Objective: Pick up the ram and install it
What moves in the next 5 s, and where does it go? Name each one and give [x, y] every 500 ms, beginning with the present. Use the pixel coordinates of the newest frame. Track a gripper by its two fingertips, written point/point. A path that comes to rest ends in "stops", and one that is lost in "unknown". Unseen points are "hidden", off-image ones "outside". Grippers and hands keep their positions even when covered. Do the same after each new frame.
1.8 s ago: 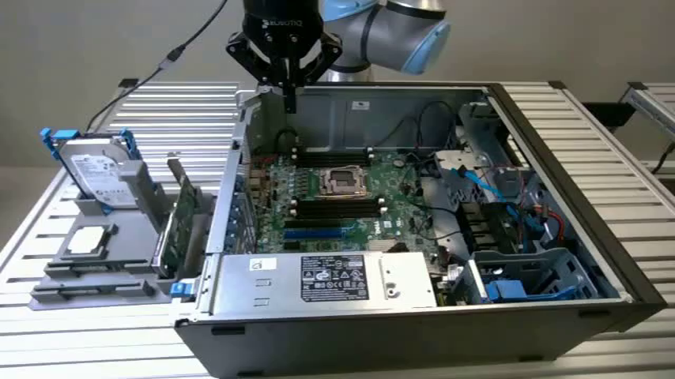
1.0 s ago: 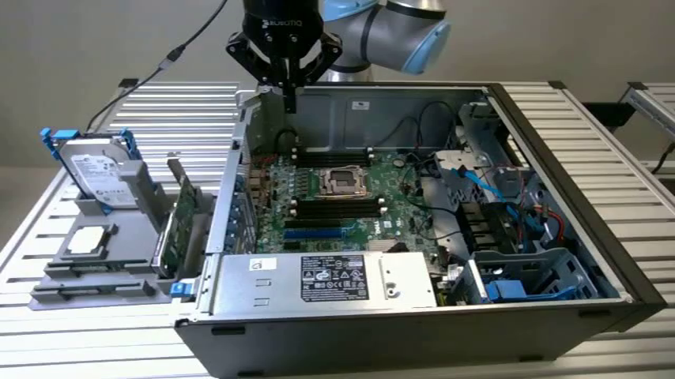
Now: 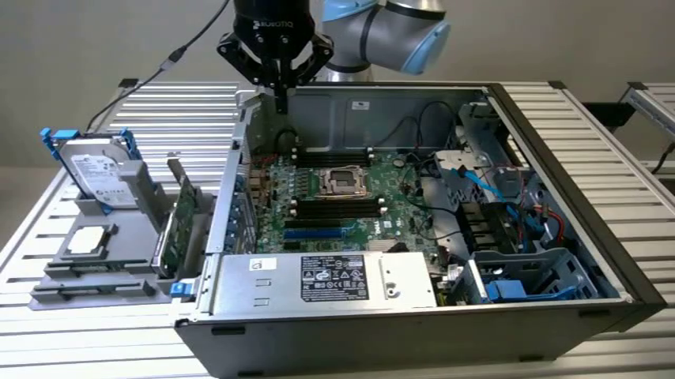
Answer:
gripper: [283, 109]/[283, 109] [267, 112]/[267, 112] [249, 117]/[249, 117] [231, 121]/[231, 121] [212, 127]/[212, 127] [192, 132]/[192, 132] [172, 138]/[172, 138] [155, 144]/[155, 144] [140, 152]/[140, 152] [126, 159]/[126, 159] [113, 166]/[113, 166]

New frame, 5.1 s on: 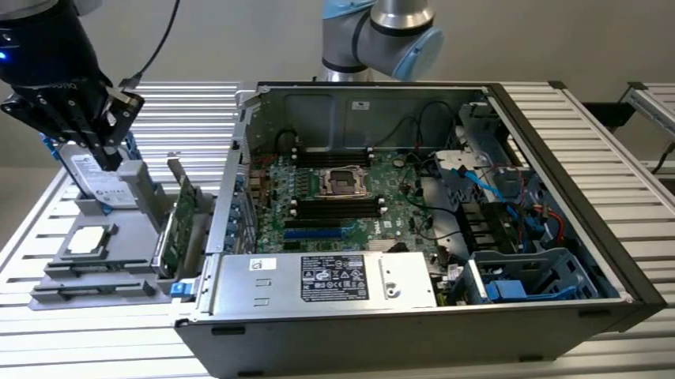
gripper: [111, 167]/[110, 167] [98, 175]/[97, 175] [84, 184]/[83, 184] [72, 191]/[71, 191] [71, 191]/[71, 191] [71, 191]/[71, 191] [71, 191]/[71, 191] [72, 193]/[72, 193] [74, 196]/[73, 196] stops

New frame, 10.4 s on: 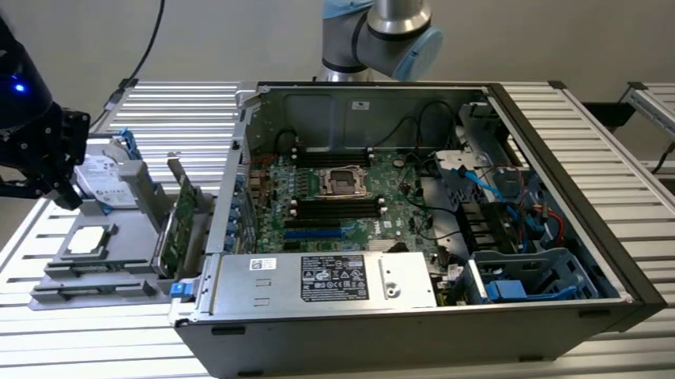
gripper: [69, 207]/[69, 207] [69, 207]/[69, 208] [69, 208]/[69, 208] [70, 208]/[69, 209] [70, 209]/[70, 209] [70, 208]/[69, 210] [74, 205]/[67, 218] [75, 213]/[67, 226] [75, 222]/[67, 236] [75, 231]/[67, 245] [74, 240]/[67, 254]

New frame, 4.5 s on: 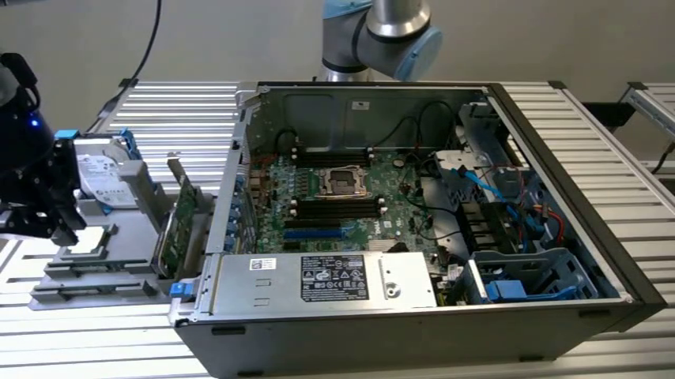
gripper: [75, 231]/[67, 245] [74, 240]/[67, 254] [74, 248]/[67, 262] [76, 253]/[69, 268] [79, 257]/[72, 271] [81, 261]/[74, 275] [83, 265]/[77, 279] [86, 269]/[80, 283] [89, 272]/[83, 286] [92, 276]/[86, 290] [95, 279]/[89, 293]

